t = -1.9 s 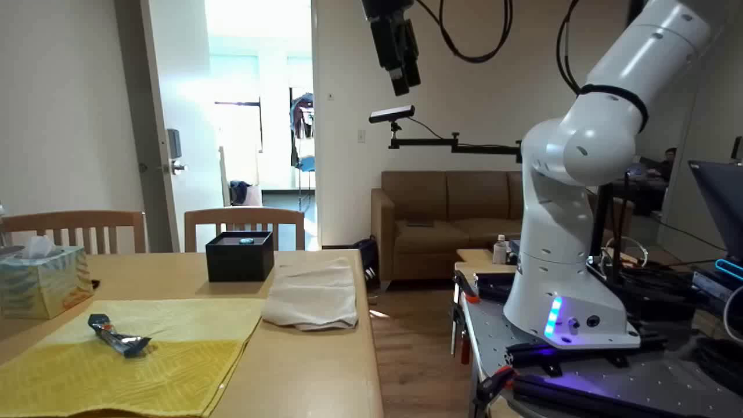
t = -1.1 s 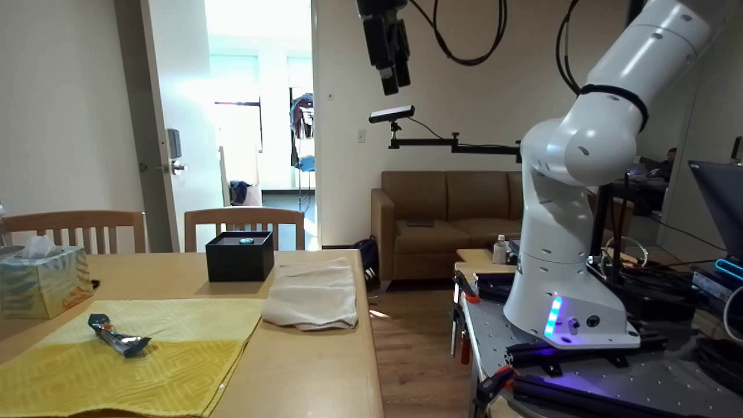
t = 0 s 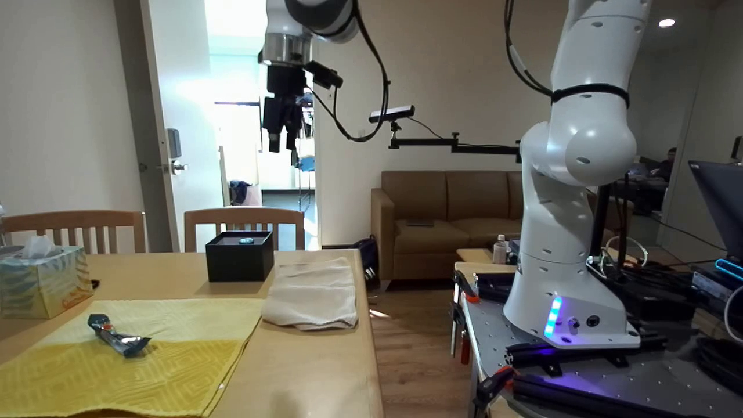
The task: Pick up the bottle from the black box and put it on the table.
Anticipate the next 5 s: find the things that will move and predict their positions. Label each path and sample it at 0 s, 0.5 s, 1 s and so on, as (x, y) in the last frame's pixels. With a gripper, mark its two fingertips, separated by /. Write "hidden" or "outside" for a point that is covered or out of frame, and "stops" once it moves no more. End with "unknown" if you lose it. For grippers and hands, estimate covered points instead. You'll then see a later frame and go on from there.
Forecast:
gripper: (291, 150)/(275, 153) (264, 157)/(244, 157) (264, 155)/(243, 152) (271, 169)/(246, 169) (267, 192)/(243, 195) (261, 203)/(238, 209) (255, 207)/(232, 211) (256, 210)/(234, 215) (257, 219)/(234, 225) (261, 223)/(238, 230) (261, 230)/(238, 237)

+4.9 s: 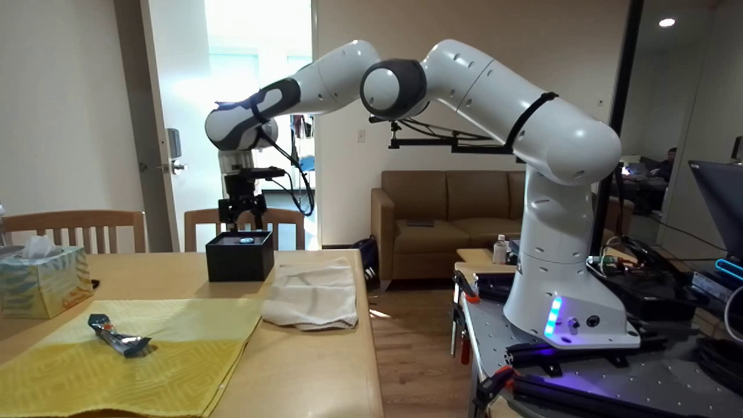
gripper: (260, 229)/(238, 236) (263, 236)/(241, 243) (252, 241)/(240, 245) (250, 241)/(242, 243) (257, 240)/(238, 245) (259, 241)/(235, 246) (251, 236)/(223, 236) (243, 233)/(212, 231) (241, 234)/(208, 233) (232, 246)/(195, 247) (240, 230)/(207, 229)

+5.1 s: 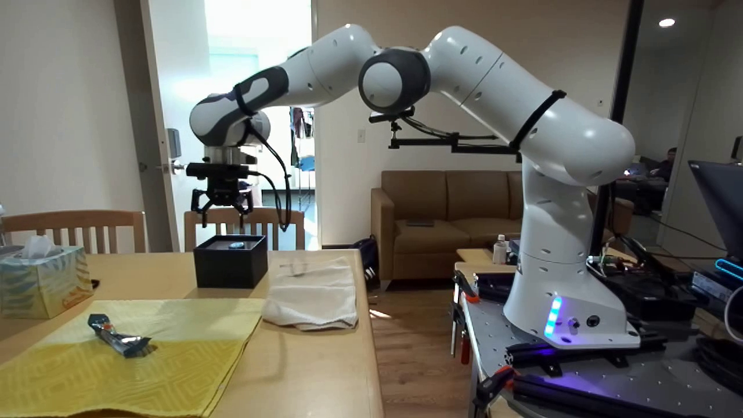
small bottle with green cap: (237, 262) (237, 262) (237, 262) (237, 262) (237, 262) (237, 262) (237, 262) (237, 262) (236, 262) (234, 261) (231, 247)
gripper: (242, 228)/(208, 227) (243, 245)/(207, 247) (246, 249)/(210, 250) (248, 246)/(213, 248) (250, 245)/(215, 247) (249, 247)/(215, 248) (247, 245)/(214, 245) (249, 248)/(215, 247) (246, 256)/(224, 256) (245, 257)/(226, 256) (242, 244)/(223, 243)

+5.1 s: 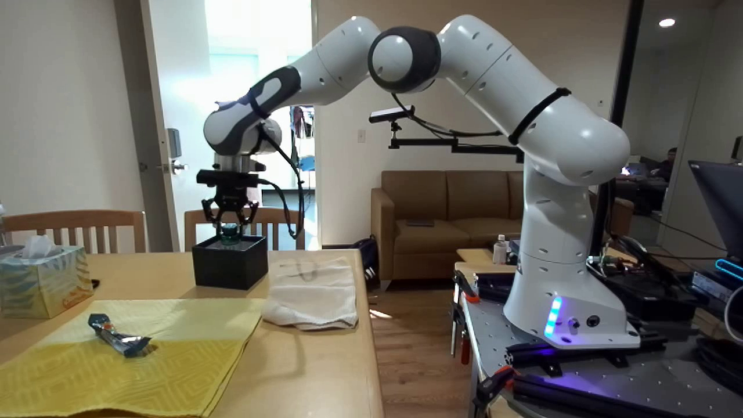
small bottle with green cap: (230, 243) (225, 221) (234, 211) (247, 203) (256, 206) (253, 241) (255, 270) (260, 283) (269, 300) (271, 305) (269, 309)
gripper: (241, 238)/(222, 237) (236, 214)/(216, 214) (233, 197)/(214, 199) (250, 184)/(236, 188) (265, 192)/(257, 198) (256, 230)/(251, 239) (261, 254)/(257, 265) (265, 263)/(261, 273) (277, 285)/(272, 296) stops

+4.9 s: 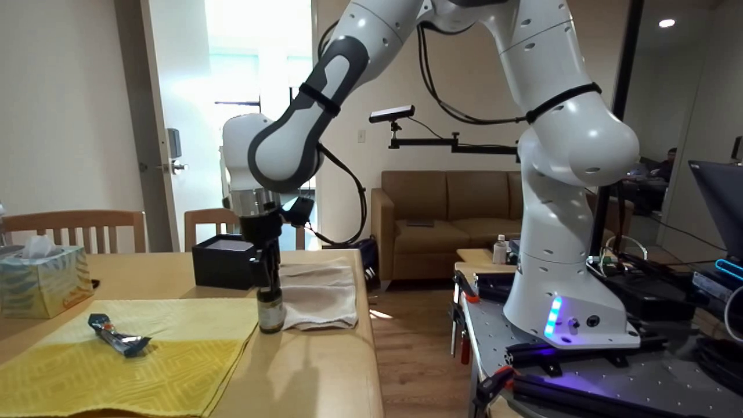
gripper: (276, 288)/(270, 300) (277, 296)/(273, 309) (274, 299)/(269, 313) (278, 292)/(268, 315) (277, 289)/(267, 311) (275, 292)/(268, 306) (275, 292)/(270, 305) (278, 288)/(275, 302) (280, 278)/(278, 294) (277, 283)/(276, 301) (273, 297)/(268, 313)

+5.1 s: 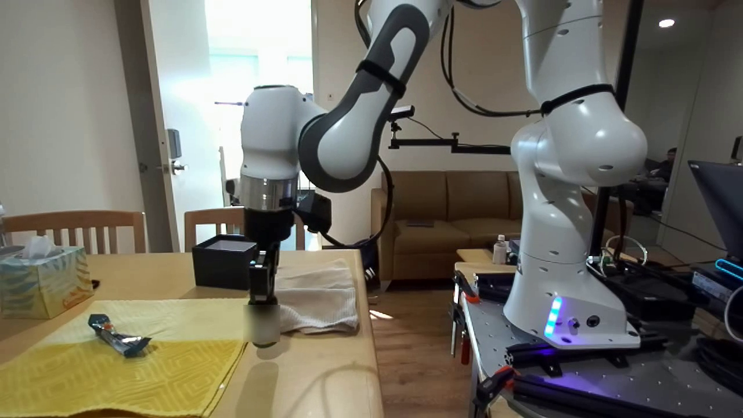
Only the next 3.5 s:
small bottle with green cap: (264, 318) (252, 325) (237, 325) stops
gripper: (268, 294)/(262, 309) (255, 304)/(247, 319) (241, 304)/(229, 317) (242, 302)/(230, 314) (261, 309)/(240, 334) (258, 305)/(239, 332) (242, 282)/(223, 313) (256, 250)/(233, 277)

